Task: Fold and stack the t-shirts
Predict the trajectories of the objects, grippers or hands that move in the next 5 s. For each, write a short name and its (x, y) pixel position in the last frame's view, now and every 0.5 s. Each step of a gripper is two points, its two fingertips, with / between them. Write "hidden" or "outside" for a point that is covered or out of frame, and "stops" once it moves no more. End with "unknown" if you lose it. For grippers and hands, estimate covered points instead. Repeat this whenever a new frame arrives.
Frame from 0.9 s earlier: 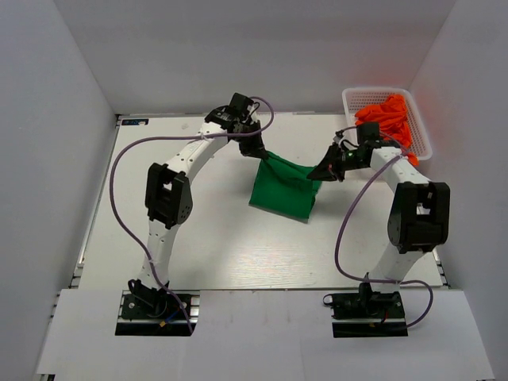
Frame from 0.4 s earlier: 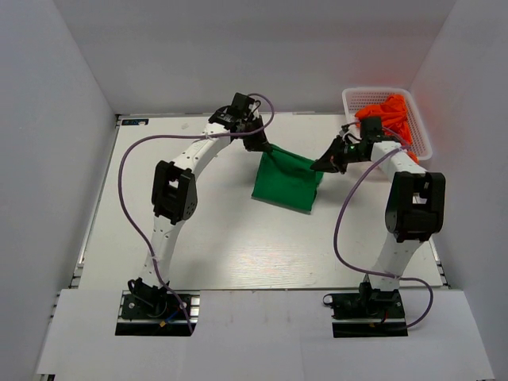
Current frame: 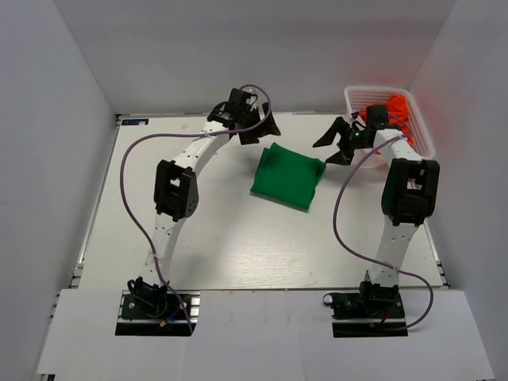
green t-shirt: (287, 177) (287, 179) (287, 179) (287, 178) (287, 177) (285, 176) (282, 175) (229, 158) (178, 139) (162, 133) (155, 133)
robot's left gripper: (260, 141)/(279, 134) (270, 149)/(289, 144) (276, 151)/(294, 146) (269, 156)/(287, 149) (258, 148)/(278, 143) (257, 170)/(269, 170) (263, 172)/(263, 172) (193, 153)/(193, 153) (148, 121)/(148, 121) (132, 128)/(132, 128) (112, 124)/(134, 124)
robot's right gripper: (313, 146)/(325, 160) (304, 145)/(319, 155) (292, 154)/(308, 163) (294, 156)/(310, 166) (293, 145)/(311, 149) (306, 149)/(326, 152) (327, 152)/(350, 157) (333, 158)/(357, 164) (333, 148)/(357, 153) (335, 148)/(360, 153) (327, 152)/(350, 158)

